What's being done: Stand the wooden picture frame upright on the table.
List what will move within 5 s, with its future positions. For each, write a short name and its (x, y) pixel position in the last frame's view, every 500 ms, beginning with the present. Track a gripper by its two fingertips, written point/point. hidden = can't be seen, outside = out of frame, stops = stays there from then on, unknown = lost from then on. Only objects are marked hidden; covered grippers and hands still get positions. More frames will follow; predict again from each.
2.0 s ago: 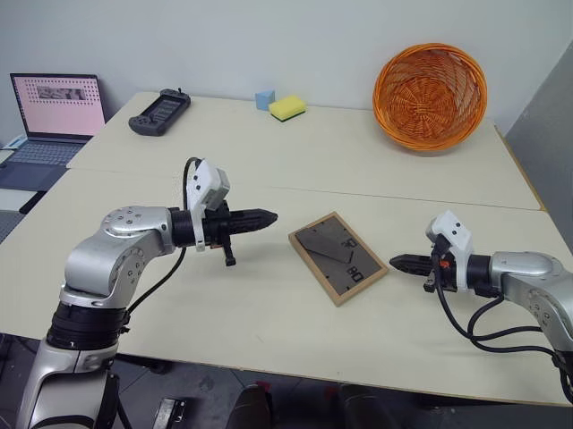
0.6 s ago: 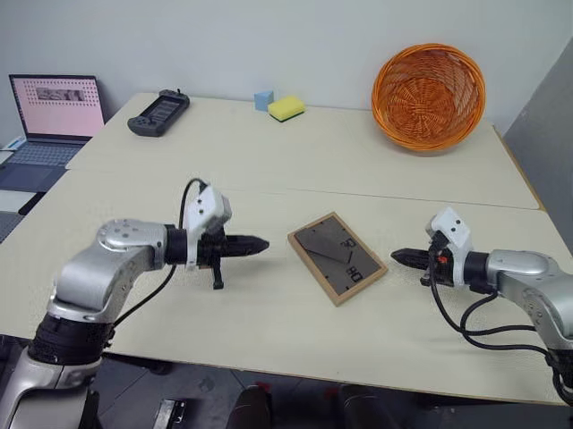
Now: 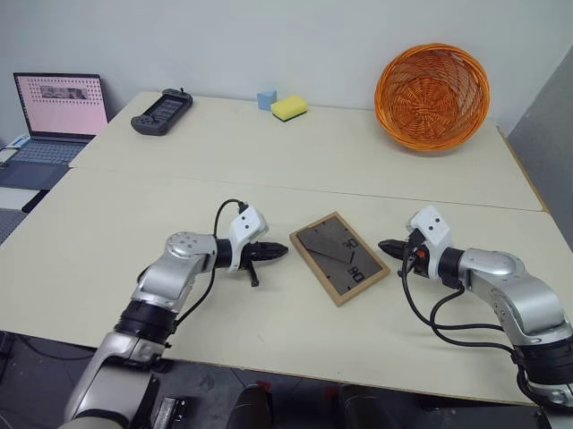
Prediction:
wooden picture frame: (338, 257) (338, 257) (340, 257) (341, 257) (341, 256) (341, 256) (341, 256) (341, 256) (334, 256) (334, 256) (312, 248)
left gripper: (288, 250)/(287, 248) (295, 249)/(294, 247) (295, 246)/(294, 244) (291, 241)/(290, 239) (288, 247)/(286, 248) (300, 256)/(295, 259) (312, 265)/(304, 270) (311, 270)/(295, 280) (316, 270)/(300, 282) stops
right gripper: (378, 245)/(379, 243) (381, 258)/(382, 256) (378, 260)/(379, 258) (378, 261)/(379, 259) (381, 262)/(382, 261) (379, 266)/(380, 264) (376, 270)/(377, 268) (375, 272)/(376, 270) (364, 268)/(365, 266) (364, 268)/(365, 266) (342, 255)/(343, 253)

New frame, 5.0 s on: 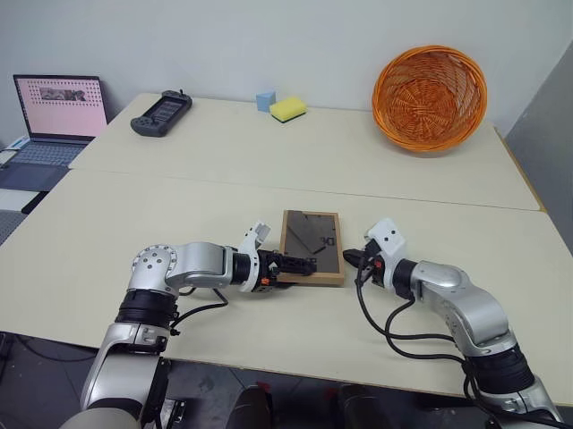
wooden picture frame: (312, 248) (315, 244) (318, 241) (317, 239) (308, 174) (311, 171) (318, 171) (321, 171) (317, 169) (313, 163) (320, 142)
left gripper: (317, 267)/(302, 280) (315, 264)/(303, 275) (314, 262)/(304, 272) (313, 258)/(304, 269) (304, 205)/(295, 211) (292, 207)/(287, 201) (292, 209)/(288, 198) (295, 209)/(291, 198) (293, 207)/(288, 197) (292, 200)/(286, 191) (296, 185)/(290, 179)
right gripper: (342, 255)/(343, 253) (345, 257)/(345, 255) (346, 258)/(347, 256) (347, 259)/(348, 257) (355, 263)/(355, 261) (370, 221)/(371, 219) (357, 194)/(363, 186) (331, 189)/(341, 179) (327, 180)/(340, 170) (329, 182)/(343, 172) (349, 197)/(359, 185)

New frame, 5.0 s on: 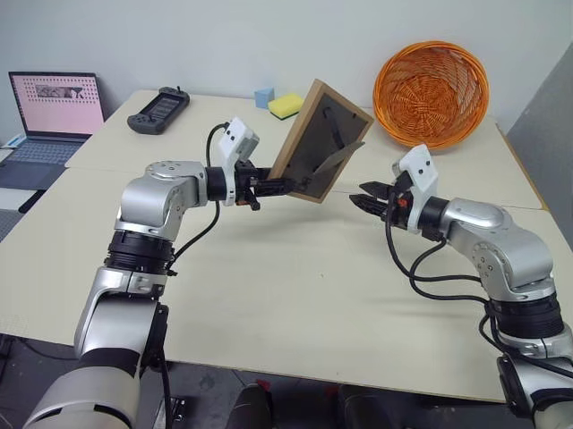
wooden picture frame: (320, 142) (304, 168) (323, 179) (334, 187) (336, 190) (336, 200) (340, 205) (338, 207) (342, 205) stops
left gripper: (296, 185)/(290, 179) (286, 206)/(279, 206) (303, 217)/(293, 220) (312, 224)/(303, 226) (314, 227)/(305, 230) (314, 236)/(305, 238) (315, 241)/(306, 243) (314, 243)/(304, 245) (316, 241)/(306, 243) stops
right gripper: (349, 197)/(359, 185) (386, 206)/(404, 177) (370, 191)/(387, 157) (364, 189)/(379, 155) (360, 196)/(371, 161) (360, 196)/(367, 167) (359, 193)/(364, 177) (361, 188)/(364, 173) (364, 181)/(367, 167) stops

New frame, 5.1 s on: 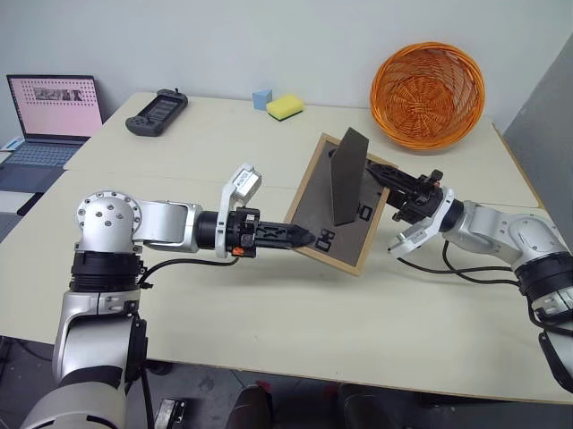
wooden picture frame: (340, 203) (326, 219) (328, 186) (327, 131) (326, 174) (293, 195) (293, 206) (291, 214) (289, 220) (292, 220) (295, 219)
left gripper: (315, 238)/(305, 240) (320, 234)/(309, 243) (280, 206)/(260, 188) (279, 220)/(253, 192) (273, 219)/(248, 193) (273, 224)/(250, 195) (268, 230)/(246, 201) stops
right gripper: (362, 178)/(364, 164) (354, 193)/(354, 183) (356, 178)/(357, 168) (338, 169)/(347, 159) (324, 214)/(337, 205) (292, 237)/(306, 228) (289, 244)/(302, 237) (289, 253)/(302, 245) (293, 261)/(306, 249) (302, 263)/(313, 248) (311, 265)/(321, 247)

